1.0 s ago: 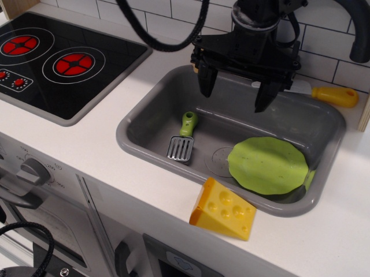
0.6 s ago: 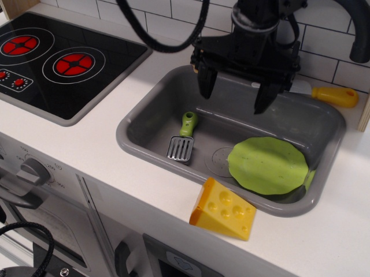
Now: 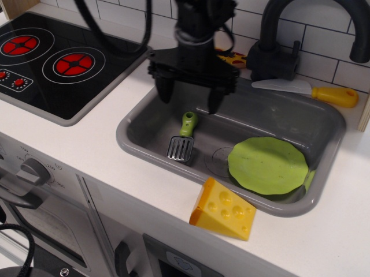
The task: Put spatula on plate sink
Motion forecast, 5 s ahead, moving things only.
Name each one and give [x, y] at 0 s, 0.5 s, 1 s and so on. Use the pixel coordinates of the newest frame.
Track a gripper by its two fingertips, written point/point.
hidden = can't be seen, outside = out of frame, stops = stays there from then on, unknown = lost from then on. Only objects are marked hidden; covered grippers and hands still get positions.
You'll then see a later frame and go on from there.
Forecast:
green-handled gray spatula: [183, 138] [183, 138] [183, 138] [183, 138] [194, 138] [192, 133] [220, 120] [260, 128] [258, 157] [253, 169] [252, 170]
black robot gripper: [165, 103]/[212, 113] [159, 121]/[202, 131] [166, 133]/[208, 141] [170, 135]/[210, 138] [183, 134]/[203, 134] [180, 130]/[201, 130] [207, 118]/[229, 117] [246, 125]/[269, 124] [245, 152]/[268, 153] [248, 148]/[284, 152] [245, 140]/[293, 145]

